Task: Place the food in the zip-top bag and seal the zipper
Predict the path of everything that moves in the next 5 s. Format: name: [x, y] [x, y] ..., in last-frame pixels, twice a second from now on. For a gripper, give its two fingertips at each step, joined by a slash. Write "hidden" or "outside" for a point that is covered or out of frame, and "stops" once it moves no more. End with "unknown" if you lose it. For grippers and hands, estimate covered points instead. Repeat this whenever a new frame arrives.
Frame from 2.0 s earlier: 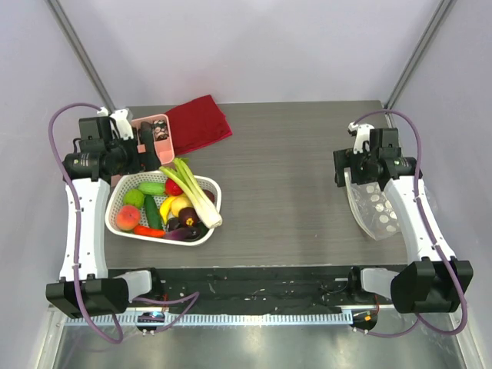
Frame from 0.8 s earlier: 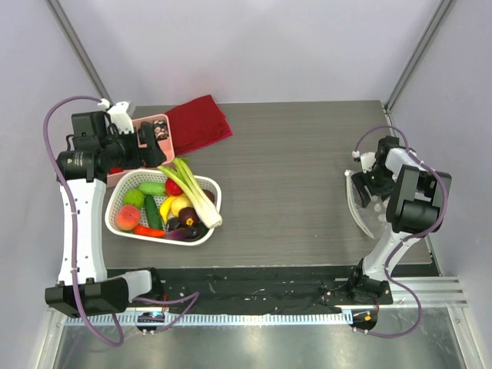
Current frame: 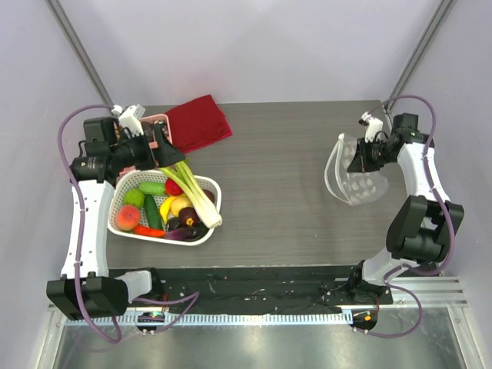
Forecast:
clear polka-dot zip-top bag: [355, 172] [320, 169] [306, 171] [301, 172] [274, 159] [284, 158] [283, 159] [282, 166] [278, 160] [279, 161] [285, 166]
robot's left gripper: [164, 159]/[185, 156] [232, 164]/[250, 170] [268, 174]/[281, 177] [276, 171]/[276, 171] [267, 158]/[267, 158] [275, 158]/[275, 158] [275, 161]/[276, 161] [278, 168]/[279, 168] [271, 161]/[271, 161] [262, 154]/[262, 155] [258, 159]/[258, 159]
robot's right gripper: [348, 171]/[348, 171] [312, 168]/[312, 168] [299, 170]/[299, 170] [295, 169]/[304, 166] [282, 158]/[291, 154] [269, 159]/[277, 158] [272, 147]/[280, 147] [275, 141]/[284, 142] [281, 156]/[285, 156] [299, 160]/[299, 160] [307, 170]/[307, 169]

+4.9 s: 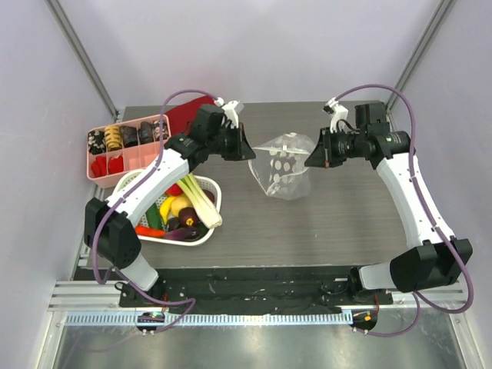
clear polka-dot zip-top bag: [284, 166] [286, 168] [274, 157] [268, 152] [269, 160] [277, 175] [281, 182] [285, 179] [289, 178] [293, 179] [296, 179]
robot's left gripper: [254, 155]/[254, 155] [265, 160]/[266, 160] [265, 151]/[265, 151] [264, 150]/[264, 150] [246, 152]/[246, 152] [238, 171]/[242, 171] [179, 165]/[200, 163] [140, 203]/[163, 206] [141, 212]/[157, 210] [144, 213]/[159, 208] [145, 210]/[156, 206]
robot's right gripper: [307, 163]/[307, 163] [307, 160]/[311, 160] [292, 150]/[307, 153] [272, 145]/[286, 152] [290, 155]/[290, 155] [304, 169]/[305, 169] [305, 181]/[305, 181] [299, 177]/[300, 177] stops

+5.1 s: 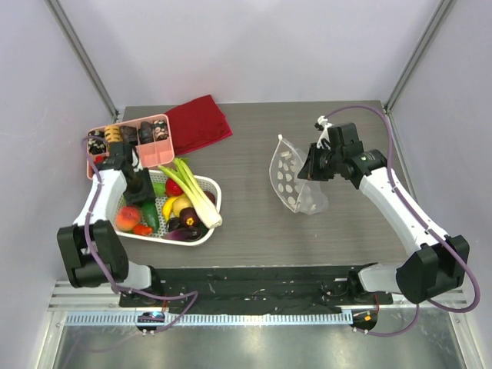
clear polka-dot zip-top bag: [296, 179] [292, 173] [279, 170] [281, 173] [281, 174] [281, 175] [282, 176] [284, 178] stops
dark green cucumber: [150, 213] [159, 183] [238, 127] [276, 145] [274, 159] [276, 172] [279, 184] [286, 188] stops
orange-pink peach: [128, 218] [127, 218] [128, 219] hidden hidden hidden [128, 218] [126, 219] [127, 219] [127, 216] [172, 170]
robot's left gripper: [142, 205]/[154, 201] [143, 172]/[155, 169] [240, 119]/[252, 126] [271, 139]/[282, 146] [266, 161]/[278, 166] [222, 149]/[244, 155] [144, 181]/[164, 197] [124, 208]/[143, 227] [124, 204]/[140, 223] [126, 209]/[139, 224] [157, 142]/[174, 157]
robot's right gripper: [300, 176]/[300, 176] [296, 172]/[296, 172] [284, 164]/[284, 164] [284, 164]/[284, 164] [283, 162]/[283, 162] [287, 166]/[287, 166] [288, 171]/[288, 171] stops

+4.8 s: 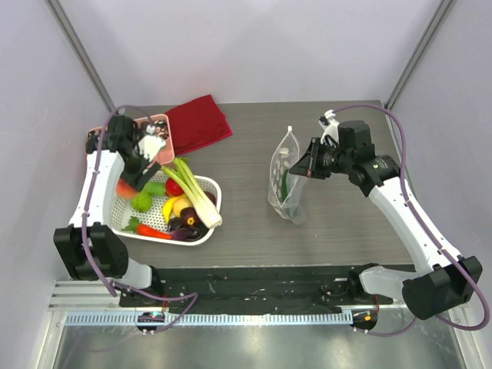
clear polka-dot zip-top bag: [287, 178] [285, 178] [285, 181] [289, 182] [293, 183] stops
dark green cucumber: [288, 189] [284, 188] [285, 194] [290, 195] [297, 198] [302, 201] stops
orange-pink peach: [128, 186] [234, 149] [278, 167] [287, 185] [290, 197] stops
red pomegranate: [174, 186] [174, 186] hidden hidden [174, 186] [174, 186] [171, 187] [163, 193] [156, 201] stops
robot's left gripper: [125, 176]/[141, 190] [230, 135]/[243, 153] [285, 154]/[298, 168] [268, 157]/[286, 176] [178, 180]/[195, 200] [176, 229]/[182, 250] [183, 222]/[188, 244] [180, 224]/[182, 231] [174, 207]/[183, 227] [143, 193]/[156, 211] [149, 194]/[157, 209]
robot's right gripper: [291, 171]/[291, 171] [291, 172]/[291, 172] [297, 175]/[297, 175] [303, 179]/[303, 179] stops

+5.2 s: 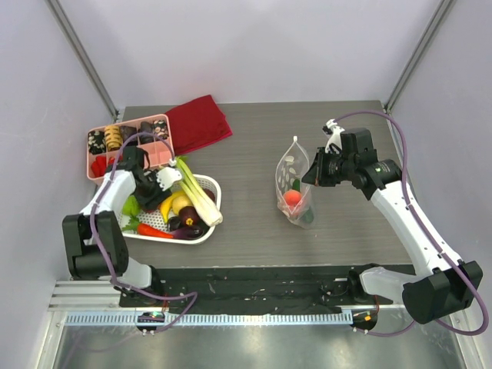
clear polka-dot zip-top bag: [294, 184] [294, 185] [296, 186] [299, 188] [301, 190] [301, 190] [301, 190] [301, 190] [301, 191] [300, 193] [295, 202]
dark green cucumber: [302, 201] [302, 201] [306, 202] [312, 204] [318, 207] [318, 207] [318, 207] [319, 207] [320, 206] [318, 207] [304, 215]
orange-pink peach: [291, 200] [292, 200] [295, 202] [301, 204] [306, 208] [305, 208] [305, 208] [305, 208] [305, 208] [304, 209] [294, 216]
red pomegranate: [152, 201] [200, 168] [277, 162] [293, 178] [301, 187] [300, 188] [300, 188] [300, 188] [299, 188] [296, 191] [287, 204]
purple eggplant: [186, 232] [186, 232] [186, 232] [186, 232] [186, 232] [186, 232] [186, 232] [187, 232] [187, 215] [249, 178] [298, 197]
robot's left gripper: [149, 197]/[155, 208] [197, 150]/[205, 164] [293, 159]/[300, 172] [271, 148]/[287, 170] [172, 199]/[184, 221] [191, 226]/[189, 252] [199, 222]/[193, 246] [195, 226]/[192, 239] [194, 206]/[191, 220] [266, 165]/[267, 180] [307, 190]/[304, 206]

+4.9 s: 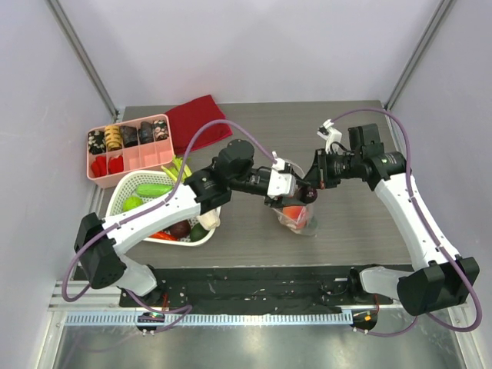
clear polka-dot zip-top bag: [295, 200] [292, 211] [289, 215] [289, 215] [289, 214] stops
orange-pink peach: [294, 214] [297, 226] [300, 230] [301, 229] [301, 228] [301, 227] [301, 227] [302, 225] [305, 224] stops
red pomegranate: [288, 201] [282, 216] [283, 220] [284, 220] [284, 219] stops
purple eggplant: [301, 195] [280, 207] [275, 213] [275, 214] [275, 214] [275, 214] [275, 215] [275, 215] [274, 212] [278, 214] [278, 214]
round yellow fruit: hidden hidden [179, 206] [179, 206] [179, 206] [173, 203] [160, 196] [266, 194] [292, 210] [297, 204] [297, 204]
robot's left gripper: [309, 187]/[307, 203] [291, 194]/[284, 214] [212, 162]/[221, 191] [167, 199]/[181, 218] [174, 193]/[185, 213] [168, 202]/[174, 216] [154, 182]/[161, 200] [265, 183]/[264, 206] [286, 192]/[285, 220] [170, 163]/[188, 185] [138, 197]/[153, 213]
robot's right gripper: [300, 186]/[300, 186] [298, 200]/[298, 200] [299, 204]/[299, 204] [299, 202]/[299, 202] [298, 201]/[298, 201] stops

